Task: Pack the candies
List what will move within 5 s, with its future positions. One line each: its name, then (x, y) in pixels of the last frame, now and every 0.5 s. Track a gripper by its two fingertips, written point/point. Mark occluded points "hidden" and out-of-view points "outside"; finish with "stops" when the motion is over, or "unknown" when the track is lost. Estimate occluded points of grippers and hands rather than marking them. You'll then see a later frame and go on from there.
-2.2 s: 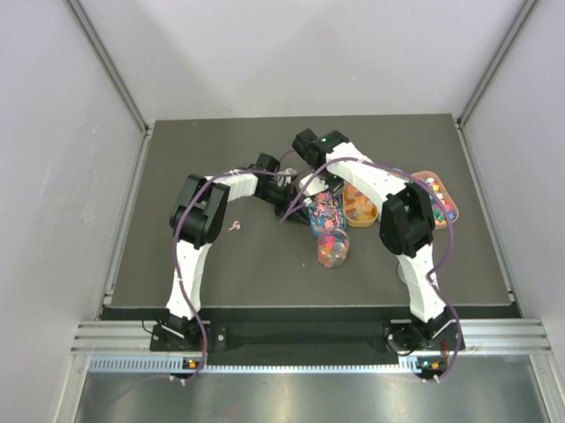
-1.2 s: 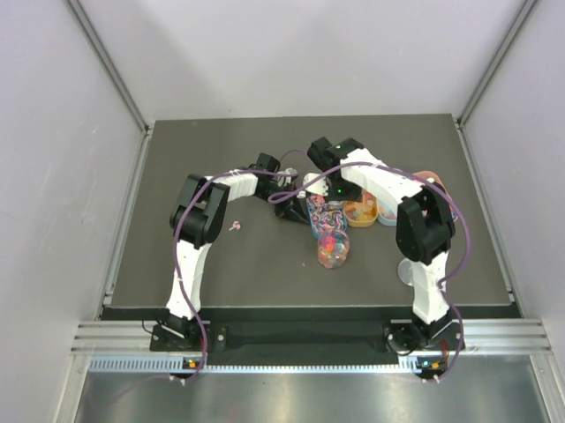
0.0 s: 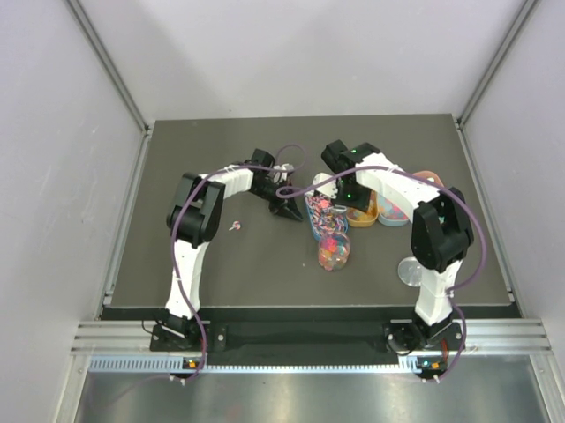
metal scoop: (340, 205) (341, 207) (342, 200) (352, 203) (361, 220) (356, 237) (350, 245) (347, 250) (347, 242) (389, 209) (452, 189)
robot's left gripper: (302, 219)/(302, 219) (297, 219)/(297, 219) (287, 221)/(287, 221) (285, 201)/(285, 201) (280, 188)/(280, 188) (279, 189)/(279, 189) (277, 187)/(277, 187) (277, 186)/(277, 186) (278, 185)/(278, 185) (275, 191)/(275, 191) (286, 211)/(286, 211)
robot's right gripper: (366, 210)/(366, 208) (366, 220)/(367, 217) (363, 217)/(364, 215) (377, 200)/(378, 198) (405, 229)/(405, 227) (404, 232)/(404, 229) (399, 221)/(398, 219) (397, 219)/(396, 216) (399, 210)/(398, 208) (435, 198)/(437, 196) (471, 210)/(474, 209)

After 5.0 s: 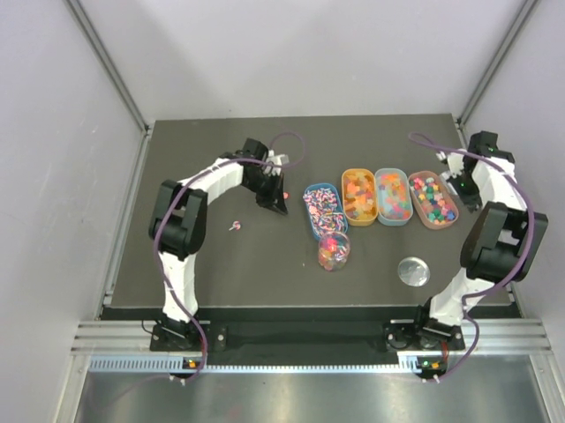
blue tray of lollipops: (326, 211) (326, 211) (326, 211) (329, 211) (316, 208) stops
orange candy tray: (359, 197) (359, 197) (359, 197) (359, 197) (347, 194) stops
pale blue candy tray: (393, 197) (393, 197) (393, 197) (393, 197) (380, 192) stops
pink candy tray: (433, 200) (433, 200) (433, 200) (427, 201) (414, 196) stops
metal scoop: (456, 188) (460, 189) (461, 201) (456, 210) (441, 194) (441, 199) (446, 214) (449, 221) (449, 221) hidden (449, 221)
robot's left gripper: (287, 214)/(287, 214) (291, 222)/(291, 222) (301, 224)/(301, 224) (311, 226)/(311, 226) (296, 203)/(296, 203) (294, 198)/(294, 198) (289, 194)/(292, 195) (283, 184)/(290, 186) (296, 205)/(302, 209) (313, 226)/(318, 231) (321, 239)/(325, 244)
robot's right gripper: (472, 210)/(474, 209) (476, 209)/(478, 208) (476, 220)/(479, 219) (465, 228)/(467, 227) (450, 208)/(452, 207) (455, 217)/(457, 216) (451, 233)/(454, 232) (453, 233)/(462, 232) (451, 235)/(460, 232) (445, 256)/(453, 251) (447, 266)/(454, 260)

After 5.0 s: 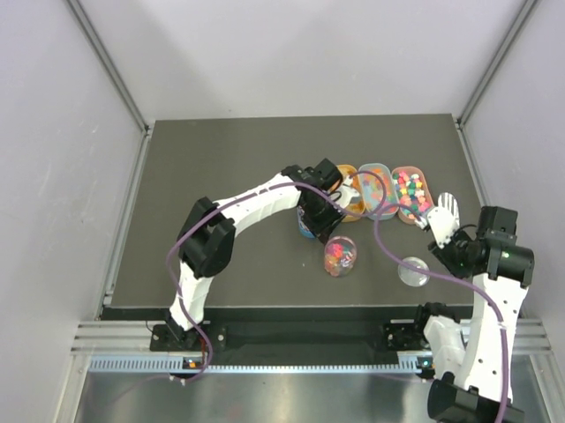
round silver lid: (413, 271) (413, 271) (413, 271) (413, 271) (413, 271) (412, 271) (410, 270) (404, 228) (388, 175) (376, 162) (373, 170)
robot's left gripper: (320, 239)/(324, 244) (288, 241)/(292, 245) (287, 212)/(293, 216) (294, 207)/(300, 210) (293, 201)/(300, 204) (293, 196)/(299, 199) (292, 195)/(299, 198) (309, 181)/(316, 183) (342, 187)/(349, 173) (333, 174)/(338, 150) (337, 178)/(342, 156)
robot's right gripper: (447, 266)/(454, 260) (439, 267)/(442, 261) (424, 273)/(427, 268) (428, 263)/(431, 260) (425, 262)/(428, 259) (421, 260)/(424, 257) (418, 261)/(418, 261) (424, 198)/(425, 198) (394, 160)/(395, 160) (383, 161)/(383, 161) (381, 170)/(381, 170)

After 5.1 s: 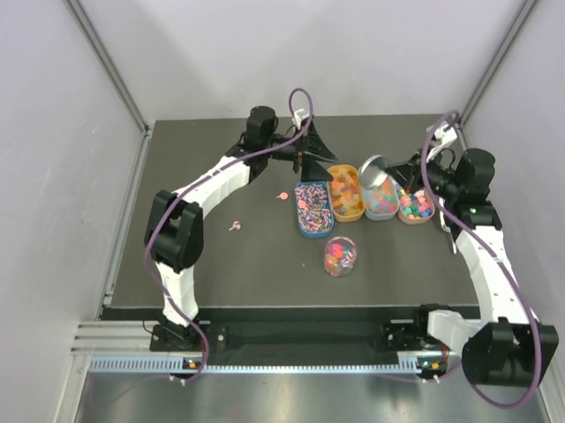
round silver lid: (373, 172) (366, 169) (357, 177) (339, 178) (322, 178) (324, 155) (321, 157) (318, 160) (314, 162) (310, 163) (307, 163)
robot's left gripper: (334, 178)/(339, 161) (330, 174)/(335, 160) (319, 178)/(323, 163) (320, 183)/(324, 165) (311, 161)/(312, 150) (311, 177)/(314, 160) (310, 174)/(313, 160) (309, 172)/(312, 157) (307, 169)/(309, 157) (301, 161)/(302, 159) (299, 157)/(299, 156)
robot's right gripper: (386, 167)/(386, 167) (377, 145)/(377, 145) (370, 169)/(370, 169) (358, 150)/(358, 150) (328, 172)/(329, 172) (331, 150)/(331, 150) (331, 150)/(331, 150) (323, 155)/(323, 155) (319, 152)/(319, 152) (311, 170)/(311, 170) (308, 175)/(308, 175)

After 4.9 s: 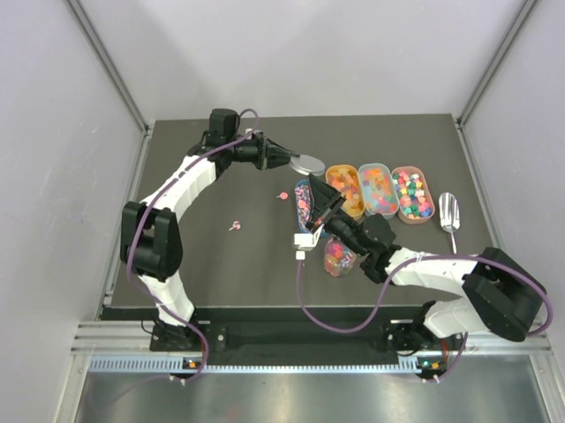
round silver lid: (307, 164) (303, 160) (300, 168) (306, 181) (311, 184) (317, 186) (321, 186) (325, 185) (336, 204) (353, 234) (355, 249)
robot's left gripper: (299, 157)/(300, 156) (294, 151)/(294, 149) (293, 157)/(293, 155) (298, 167)/(298, 166) (310, 173)/(310, 173) (313, 172)/(313, 171) (320, 174)/(320, 174) (321, 174)/(321, 173) (318, 181)/(321, 160) (285, 190)/(297, 174) (277, 220)/(294, 207)
robot's right gripper: (308, 175)/(309, 175) (312, 186)/(314, 176) (345, 146)/(359, 124) (331, 199)/(332, 167) (328, 205)/(325, 171) (327, 205)/(325, 172) (324, 207)/(322, 174) (324, 205)/(322, 175) (333, 209)/(331, 179) (353, 238)/(346, 211) (357, 260)/(349, 232)

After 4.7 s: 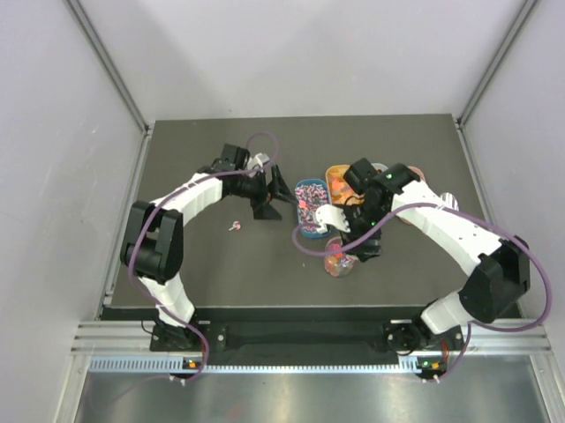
round silver lid: (360, 247) (352, 249) (345, 249) (343, 249) stops
robot's right gripper: (361, 259)/(354, 232) (351, 257)/(343, 230) (345, 261)/(336, 234) (345, 262)/(336, 235) (347, 263)/(338, 237) stops

